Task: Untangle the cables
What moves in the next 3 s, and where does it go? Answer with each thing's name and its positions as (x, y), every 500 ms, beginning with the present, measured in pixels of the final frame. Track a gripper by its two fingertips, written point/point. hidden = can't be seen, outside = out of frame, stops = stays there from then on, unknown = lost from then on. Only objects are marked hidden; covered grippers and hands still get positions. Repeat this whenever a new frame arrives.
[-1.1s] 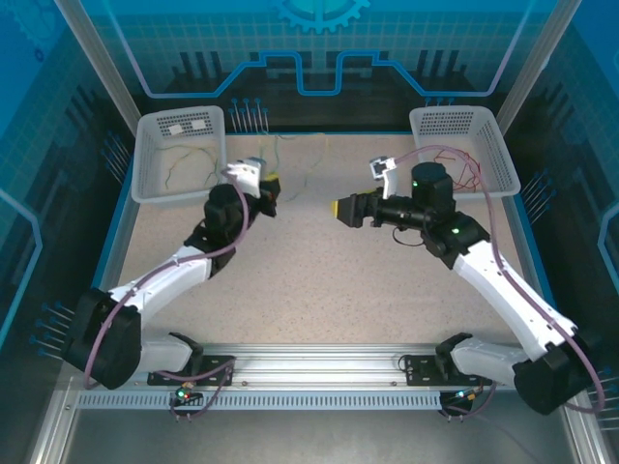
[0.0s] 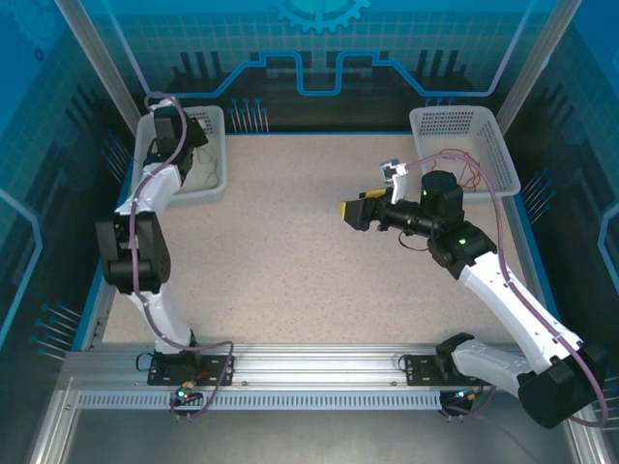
robot's left gripper: (189, 128)/(190, 128) (186, 141)/(197, 135) (173, 136)/(200, 125) (192, 206)/(228, 200) (192, 233)/(226, 230) (193, 230)/(225, 226) (196, 214)/(229, 211)
robot's right gripper: (341, 205)/(360, 197) (342, 204)/(362, 195) (343, 202)/(364, 193) (372, 202)/(405, 195) (423, 225)/(459, 228) (401, 223)/(434, 218) (399, 216)/(432, 211)

